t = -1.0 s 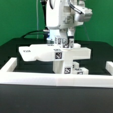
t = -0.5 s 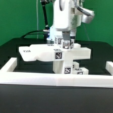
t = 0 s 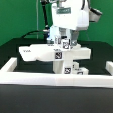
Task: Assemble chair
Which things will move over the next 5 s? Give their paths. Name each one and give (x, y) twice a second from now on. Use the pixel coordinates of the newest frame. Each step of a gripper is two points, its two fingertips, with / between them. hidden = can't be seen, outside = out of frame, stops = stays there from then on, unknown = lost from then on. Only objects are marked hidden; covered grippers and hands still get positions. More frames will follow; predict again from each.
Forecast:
white chair assembly: (56, 56) (56, 56) (56, 56) (57, 56) (57, 56) (57, 56) (59, 56) (61, 56) (62, 55) stops
white cube nut with markers: (67, 45) (67, 45) (67, 45) (67, 45) (68, 45) (69, 45) (69, 45) (70, 45) (72, 45) stops
gripper: (64, 42)/(73, 45) (59, 43)/(76, 45) (59, 43)/(77, 44) (64, 44)/(72, 44) (66, 43)/(71, 44) (67, 43)/(70, 45) (69, 43)/(70, 45) (72, 43)/(70, 45) (72, 43)/(70, 46) (69, 42)/(75, 45) (66, 43)/(79, 45)

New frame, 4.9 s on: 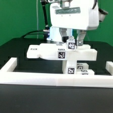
white chair assembly: (63, 55) (63, 55) (63, 55) (63, 56) (64, 56) (66, 56) (68, 56) (70, 56) (72, 55) (64, 58) (59, 60)
white cube nut with markers: (72, 45) (72, 45) (72, 45) (73, 45) (73, 45) (75, 45) (77, 45) (78, 46) (79, 46) (65, 47) (55, 47)
gripper: (66, 42)/(78, 45) (62, 45)/(81, 47) (63, 45)/(80, 47) (67, 45)/(76, 47) (69, 45)/(75, 47) (71, 45)/(75, 47) (74, 45)/(75, 47) (77, 45)/(76, 47) (80, 46)/(77, 47) (83, 44)/(78, 47) (87, 40)/(81, 42)

